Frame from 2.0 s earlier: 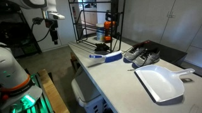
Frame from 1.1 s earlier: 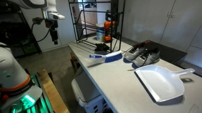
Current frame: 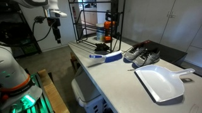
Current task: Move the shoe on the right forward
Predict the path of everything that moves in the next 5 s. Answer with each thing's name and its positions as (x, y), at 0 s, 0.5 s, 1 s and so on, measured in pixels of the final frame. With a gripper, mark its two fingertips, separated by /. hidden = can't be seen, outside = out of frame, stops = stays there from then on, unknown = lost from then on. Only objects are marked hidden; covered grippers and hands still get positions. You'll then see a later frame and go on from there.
gripper: (60, 44)/(57, 41) (73, 40)/(70, 38) (92, 42)/(88, 38) (102, 46)/(96, 42) (105, 44)/(98, 40) (116, 51)/(111, 44) (126, 62)/(123, 52) (130, 65)/(129, 55) (130, 65)/(130, 55) (130, 68)/(131, 58) (133, 70)/(135, 60)

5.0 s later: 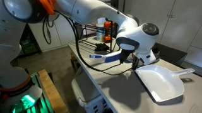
gray running shoe with black laces: (147, 58) (147, 58) (146, 58) (144, 58) (138, 61) (133, 64) (127, 67) (121, 71) (120, 72) stops
white plastic dustpan: (162, 82) (162, 82) (162, 82) (162, 82) (163, 84) (163, 85) stops
gripper: (133, 70)/(135, 60) (135, 69)/(136, 63) (135, 67)/(136, 64) (134, 63)/(134, 61) (127, 68)/(128, 66) (117, 74)/(118, 71) (107, 80)/(109, 78) (103, 82)/(105, 79) (102, 85)/(106, 77) (107, 80)/(109, 67) (113, 65)/(108, 55)

